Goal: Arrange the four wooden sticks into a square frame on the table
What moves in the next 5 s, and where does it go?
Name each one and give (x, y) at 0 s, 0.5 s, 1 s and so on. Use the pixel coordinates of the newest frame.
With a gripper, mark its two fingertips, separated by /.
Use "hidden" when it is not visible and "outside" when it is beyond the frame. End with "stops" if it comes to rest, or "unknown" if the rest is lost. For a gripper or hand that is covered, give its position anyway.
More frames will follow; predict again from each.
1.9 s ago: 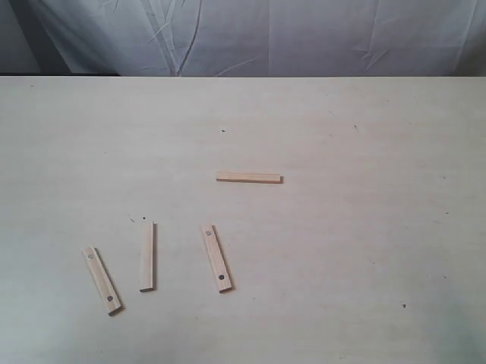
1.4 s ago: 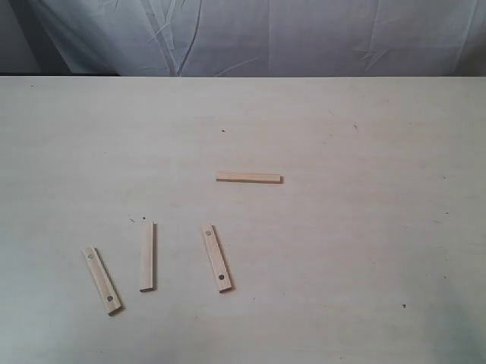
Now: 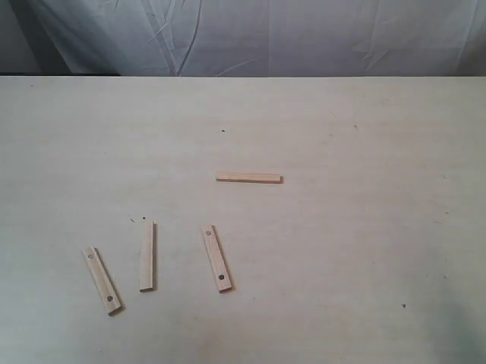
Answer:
wooden stick with two dots: (216, 258) (216, 258) (216, 258) (216, 258) (216, 258) (239, 231) (276, 187) (276, 197) stops
robot's left gripper: outside (54, 178)/(54, 178) (218, 220)/(219, 220) (212, 240)/(221, 239) (199, 252)/(231, 250) (204, 257)/(220, 256) (273, 182)/(289, 181) (270, 185)/(285, 186) (269, 195)/(284, 196) (242, 183)/(266, 185) (156, 221)/(183, 226)

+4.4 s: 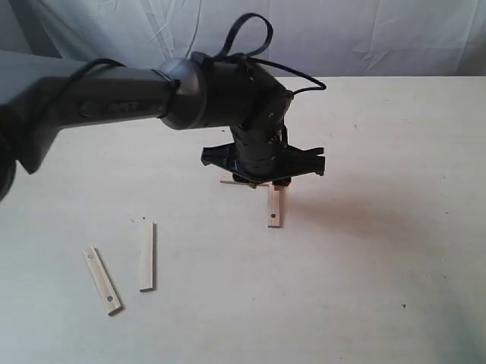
plain wooden stick: (147, 256) (147, 256) (147, 256) (147, 256) (147, 256) (146, 256) (155, 245) (205, 187) (221, 189) (226, 199) (226, 199)
robot's left gripper: (257, 185)/(281, 187) (174, 205)/(200, 210) (130, 250)/(157, 248) (141, 250)/(167, 247) (135, 245)/(161, 241) (135, 251)/(161, 248) (143, 252)/(160, 250) (208, 162)/(223, 161) (221, 189)/(235, 190) (218, 191)/(239, 192) (189, 167)/(200, 169)

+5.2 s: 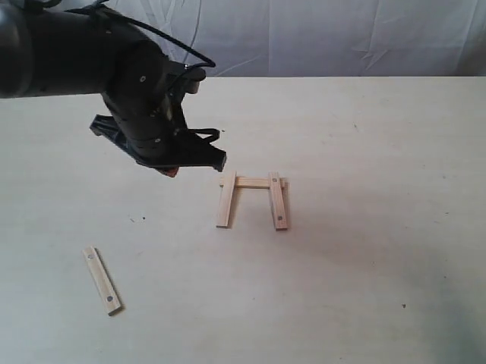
wooden stick with two dots: (102, 281) (102, 281) (102, 281) (102, 281) (102, 281) (102, 281) (102, 281) (102, 281) (102, 281) (104, 279) (117, 271)
robot's left gripper: (173, 172)/(174, 173) (115, 199)/(115, 199) (78, 234)/(78, 235) (48, 228)/(48, 228) (17, 188)/(17, 188) (3, 175)/(4, 176) outside outside outside stops
robot's right gripper: outside outside outside outside outside outside (383, 174)/(383, 174) (153, 225)/(153, 225) (86, 281)/(93, 277) (74, 295)/(101, 276) (86, 288)/(118, 266)

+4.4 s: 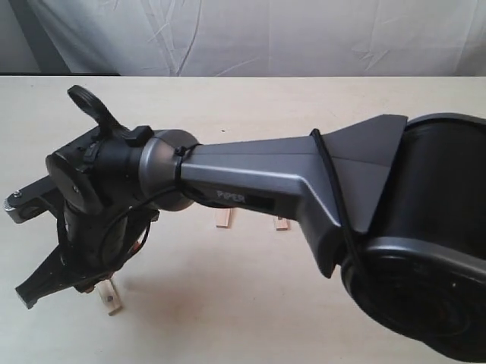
wooden stick with two dots: (102, 281) (114, 273) (127, 265) (151, 252) (220, 219) (247, 210) (245, 216) stops
robot's right gripper: (80, 292)/(101, 277) (85, 288)/(117, 265) (98, 287)/(115, 275) (151, 243)/(164, 232) (244, 209)/(248, 196) (240, 216)/(241, 203) (245, 229)/(246, 207) (256, 191)/(260, 187) (380, 166)/(381, 166) (466, 136)/(467, 136) outside

